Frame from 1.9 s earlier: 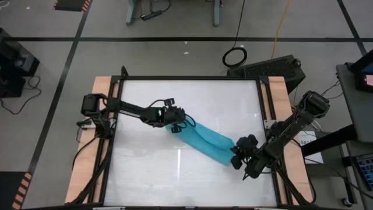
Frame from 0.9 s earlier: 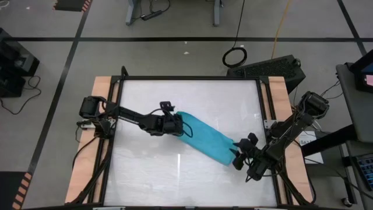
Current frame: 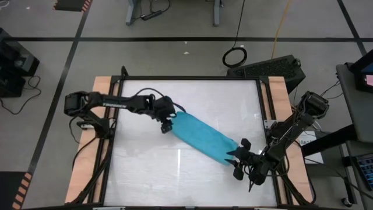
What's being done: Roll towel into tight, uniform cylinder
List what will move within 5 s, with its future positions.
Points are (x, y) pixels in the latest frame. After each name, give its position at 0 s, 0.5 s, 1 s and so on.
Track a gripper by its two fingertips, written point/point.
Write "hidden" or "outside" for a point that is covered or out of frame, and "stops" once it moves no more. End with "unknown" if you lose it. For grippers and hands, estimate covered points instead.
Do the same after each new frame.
turquoise towel: (203, 138) (203, 138) (202, 139) (201, 139) (200, 139) (198, 141) (196, 142) (197, 142) (196, 141) (198, 143) (199, 145)
robot's left gripper: (170, 117)/(173, 124) (167, 121)/(170, 126) (168, 124)/(169, 126) (172, 128)/(172, 128) (167, 134)/(167, 134) (160, 138)/(160, 141) (161, 135)/(161, 141) (168, 127)/(168, 133) (167, 122)/(167, 128) (169, 117)/(169, 123) (183, 132)/(183, 138)
robot's right gripper: (225, 159)/(227, 154) (225, 159)/(226, 154) (224, 161)/(226, 155) (224, 161)/(226, 155) (225, 161)/(226, 156) (225, 161)/(226, 156) (222, 163)/(223, 157) (222, 165)/(223, 159) (223, 166)/(224, 163) (223, 168)/(223, 167) (221, 163)/(222, 157)

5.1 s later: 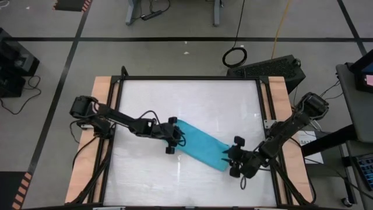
turquoise towel: (199, 145) (198, 144) (196, 140) (194, 136) stops
robot's left gripper: (185, 134)/(185, 140) (189, 138)/(189, 144) (189, 130)/(187, 136) (194, 128)/(192, 134) (195, 147)/(193, 153) (188, 142)/(186, 148) (186, 138)/(183, 143) (183, 153)/(180, 159) (180, 162)/(176, 167) (182, 161)/(178, 166) (180, 167)/(180, 167)
robot's right gripper: (222, 159)/(223, 153) (224, 155)/(225, 150) (216, 169)/(217, 164) (211, 172)/(210, 167) (211, 161)/(211, 155) (208, 161)/(208, 156) (202, 171)/(201, 166) (205, 173)/(204, 168) (203, 171)/(201, 166) (202, 168)/(201, 166) (202, 167)/(202, 166)

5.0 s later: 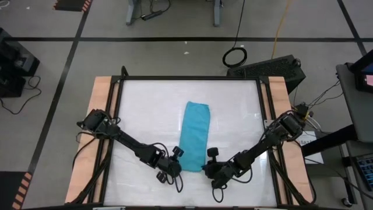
robot's left gripper: (180, 167)/(180, 167) (183, 173)/(183, 173) (182, 176)/(182, 176) (181, 176)/(181, 176) (182, 175)/(182, 175) (181, 174)/(181, 174) stops
robot's right gripper: (202, 167)/(202, 166) (203, 171)/(203, 171) (206, 176)/(206, 176) (204, 174)/(204, 174) (206, 172)/(207, 171) (208, 177)/(210, 171) (212, 186)/(212, 179) (210, 189)/(209, 180) (205, 184)/(205, 175) (204, 180)/(203, 174) (203, 178)/(203, 176)

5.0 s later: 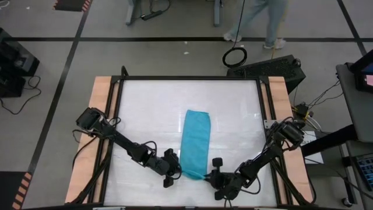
robot's left gripper: (182, 172)/(182, 172) (182, 171)/(182, 172) (181, 171)/(181, 172) (182, 169)/(181, 177) (178, 175)/(175, 183) (180, 174)/(176, 180) (184, 175)/(180, 179) (185, 170)/(181, 174) (183, 172)/(179, 175) (184, 167)/(181, 169) (183, 168)/(183, 168)

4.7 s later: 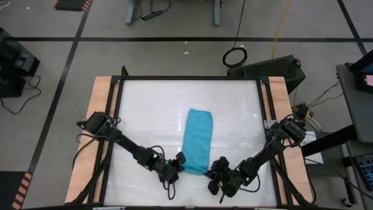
robot's left gripper: (182, 167)/(182, 167) (184, 170)/(184, 170) (187, 173)/(186, 173) (187, 172)/(187, 172) (185, 173)/(185, 173) (183, 173)/(183, 173) (180, 173)/(180, 173) (182, 169)/(180, 174) (179, 172)/(176, 177) (182, 172)/(179, 176) (183, 170)/(179, 174)
robot's right gripper: (204, 173)/(204, 173) (206, 181)/(207, 175) (208, 185)/(207, 177) (208, 176)/(207, 170) (204, 172)/(204, 172) (204, 180)/(204, 180) (202, 177)/(202, 177) stops

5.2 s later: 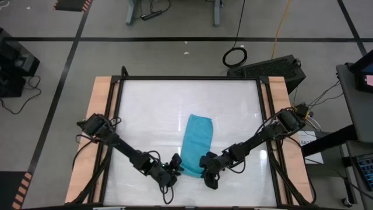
turquoise towel: (196, 146) (197, 147) (197, 148) (198, 148) (197, 148) (196, 150) (196, 152) (198, 153) (199, 153) (201, 149) (202, 146)
robot's left gripper: (183, 168)/(180, 172) (183, 168)/(183, 168) (182, 176)/(182, 176) (184, 173)/(184, 173) (182, 176)/(182, 176) (182, 177)/(182, 178) (180, 178)/(180, 179) (181, 177)/(180, 177) (185, 171)/(184, 175) (188, 160)/(187, 162) (184, 160)/(184, 160)
robot's right gripper: (201, 177)/(201, 177) (202, 179)/(202, 177) (209, 182)/(207, 174) (202, 185)/(200, 178) (202, 179)/(201, 174) (202, 176)/(202, 174) (202, 186)/(202, 186) (202, 185)/(202, 185) (202, 181)/(202, 181) (203, 173)/(203, 173) (207, 168)/(207, 166)

